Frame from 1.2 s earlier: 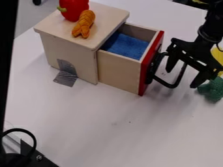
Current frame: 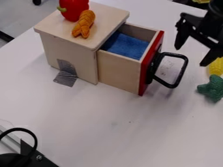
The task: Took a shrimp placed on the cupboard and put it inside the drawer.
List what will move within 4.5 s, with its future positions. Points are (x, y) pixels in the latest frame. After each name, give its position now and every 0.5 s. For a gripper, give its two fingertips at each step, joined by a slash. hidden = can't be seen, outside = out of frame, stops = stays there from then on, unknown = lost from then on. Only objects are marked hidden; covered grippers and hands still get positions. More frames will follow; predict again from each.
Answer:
orange toy shrimp: (84, 24) (84, 24) (84, 24) (83, 24) (82, 24) (90, 24) (126, 32) (140, 37) (138, 47) (137, 55)
black robot gripper: (177, 49)/(202, 66) (145, 25)/(173, 36) (98, 13)/(127, 20) (77, 22)/(105, 28) (62, 34)/(87, 38) (77, 31)/(94, 35) (113, 39)/(128, 43) (126, 44)/(141, 48) (122, 43)/(142, 49) (121, 34)/(149, 41)

